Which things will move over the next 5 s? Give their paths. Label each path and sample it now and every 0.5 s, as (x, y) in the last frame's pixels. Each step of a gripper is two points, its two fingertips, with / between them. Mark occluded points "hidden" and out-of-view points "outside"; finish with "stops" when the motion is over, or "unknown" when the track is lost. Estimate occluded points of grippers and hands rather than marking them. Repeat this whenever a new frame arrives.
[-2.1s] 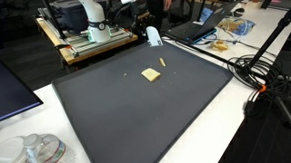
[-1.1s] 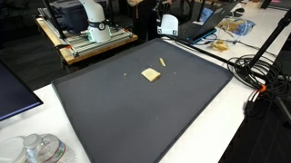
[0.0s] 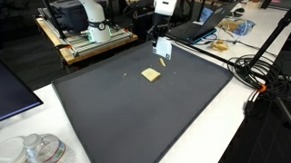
white plastic dough scraper: (162, 48) (158, 52) (155, 54) (154, 55) (156, 56) (155, 58) (153, 59) (153, 60) (155, 65) (155, 68) (155, 70)
gripper: (154, 46)/(155, 46) (148, 52)/(149, 52) (144, 55)/(144, 55) (144, 55)/(144, 55) (148, 58)/(148, 58) (149, 62)/(149, 62) (147, 63)/(147, 63) (148, 65)/(147, 65) (150, 70)/(149, 70) (150, 73)/(150, 72) (149, 74)/(149, 74)

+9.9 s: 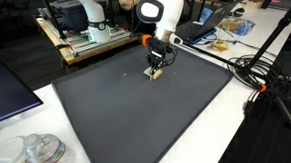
white plastic dough scraper: (156, 70) (158, 67) (158, 67) (156, 69) (153, 72) (150, 76) (146, 79) (142, 82) (136, 84) stops
gripper: (152, 75)/(152, 74) (156, 72)/(156, 71) (156, 72)/(156, 72) (154, 74)/(153, 73) (149, 77)/(148, 77) (144, 80)/(144, 80) (140, 83)/(139, 82) (133, 86)/(133, 86) (128, 88)/(128, 88) (125, 90)/(125, 89) (125, 89)/(125, 89)

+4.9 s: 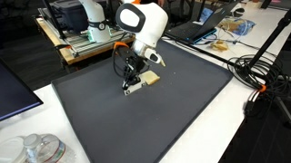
white plastic dough scraper: (134, 85) (141, 77) (148, 68) (156, 59) (164, 51) (169, 48) (171, 51) (173, 54) (173, 57) (170, 55) (170, 44)
gripper: (125, 90)/(124, 89) (132, 82)/(131, 82) (140, 73)/(140, 72) (149, 66)/(148, 66) (158, 55)/(158, 55) (161, 54)/(160, 54) (162, 57)/(161, 57) (163, 62)/(162, 61) (164, 64)/(164, 63) (159, 62)/(158, 61) (160, 51)/(160, 51)

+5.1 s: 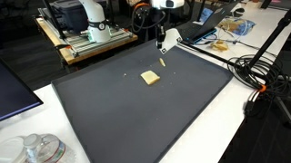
white plastic dough scraper: (170, 41) (166, 43) (163, 46) (160, 48) (161, 52) (165, 52) (168, 52) (169, 58) (165, 64) (158, 64) (152, 62)
gripper: (159, 48)/(159, 48) (156, 44)/(155, 44) (153, 47)/(153, 47) (152, 53)/(151, 53) (152, 56)/(152, 56) (153, 57)/(153, 57) (156, 59)/(156, 58) (156, 66)/(156, 65) (154, 73)/(153, 72) (150, 73)/(150, 73) (144, 71)/(144, 70)

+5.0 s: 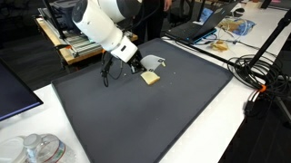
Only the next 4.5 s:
white plastic dough scraper: (152, 62) (144, 60) (145, 55) (146, 50) (149, 47) (150, 46) (150, 56) (150, 66) (149, 71) (147, 72)
gripper: (144, 71)/(144, 70) (137, 68)/(137, 67) (138, 59)/(139, 59) (136, 58)/(136, 58) (141, 47)/(140, 47) (143, 48)/(142, 48) (142, 60)/(142, 59) (143, 69)/(143, 69) (142, 73)/(141, 73) (139, 74)/(138, 74)

